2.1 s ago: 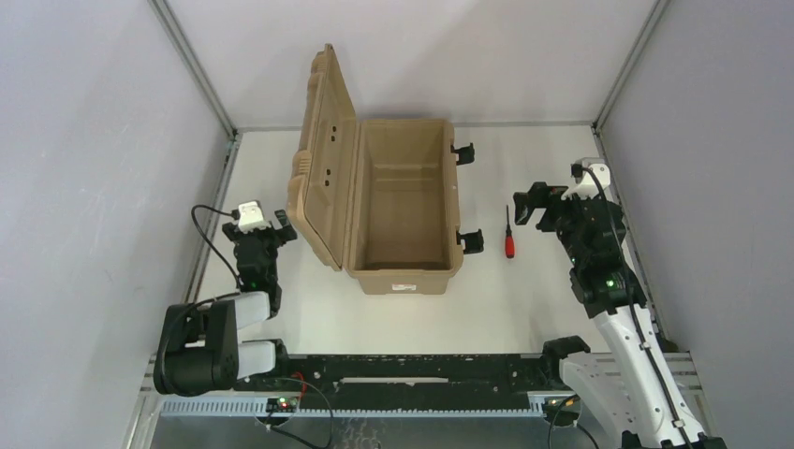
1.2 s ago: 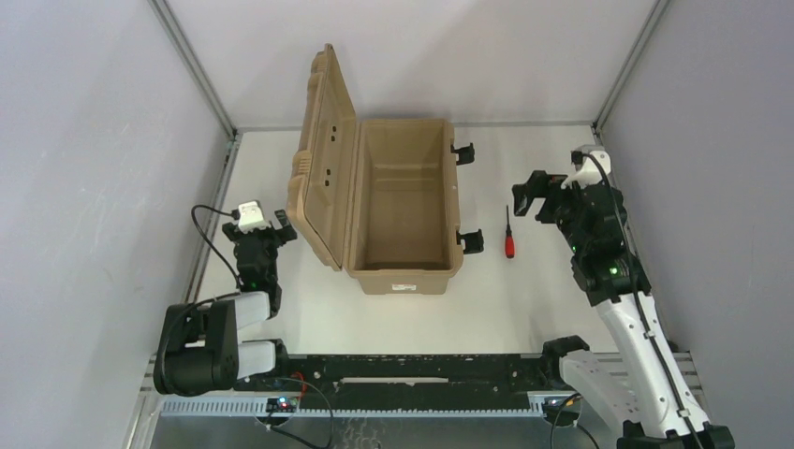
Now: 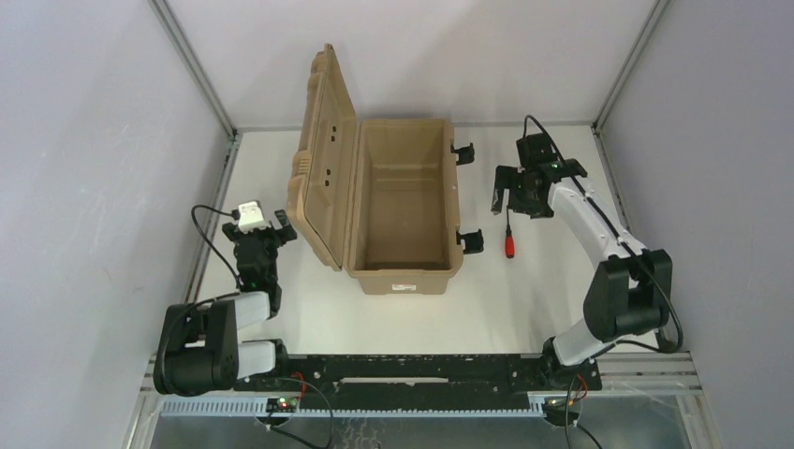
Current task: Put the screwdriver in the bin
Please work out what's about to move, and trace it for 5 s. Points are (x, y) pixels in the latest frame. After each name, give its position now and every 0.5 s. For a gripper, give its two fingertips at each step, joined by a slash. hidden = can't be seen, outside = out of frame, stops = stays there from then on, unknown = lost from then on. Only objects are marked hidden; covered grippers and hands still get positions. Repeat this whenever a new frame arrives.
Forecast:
red-handled screwdriver: (509, 232) (509, 232) (509, 232) (509, 232) (505, 228) (500, 209) (497, 186) (483, 163) (442, 157) (411, 172) (408, 190)
right gripper: (495, 212)/(526, 216) (494, 230)/(526, 234) (500, 239)/(520, 242) (504, 242)/(514, 243) (501, 238)/(511, 239) (495, 220)/(503, 223) (491, 197)/(500, 201) (477, 175)/(486, 179) (437, 170)/(445, 174) (406, 184)/(415, 187) (403, 201)/(414, 204)

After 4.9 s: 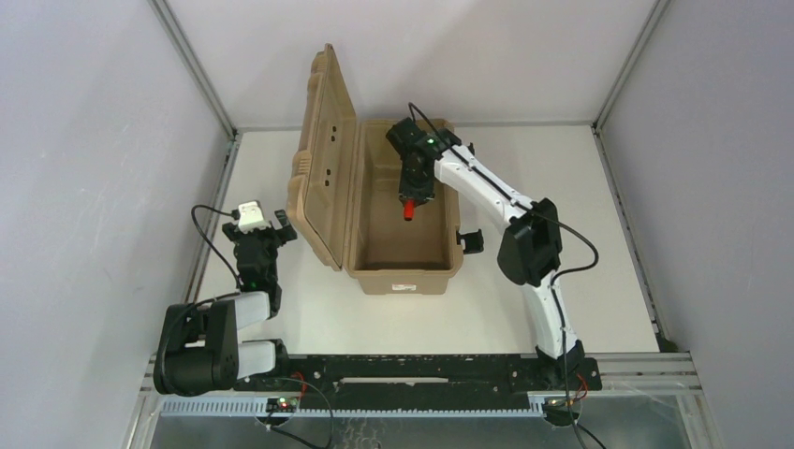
red-handled screwdriver: (408, 189) (407, 201) (407, 212) stops
right gripper: (403, 200)/(414, 202) (401, 211)/(413, 212) (401, 221)/(413, 222) (400, 227)/(415, 228) (395, 226)/(420, 227) (396, 201)/(429, 201) (421, 175)/(451, 175) (467, 173)/(494, 176) (491, 190)/(515, 195) (494, 211)/(517, 216) (493, 217)/(515, 221)

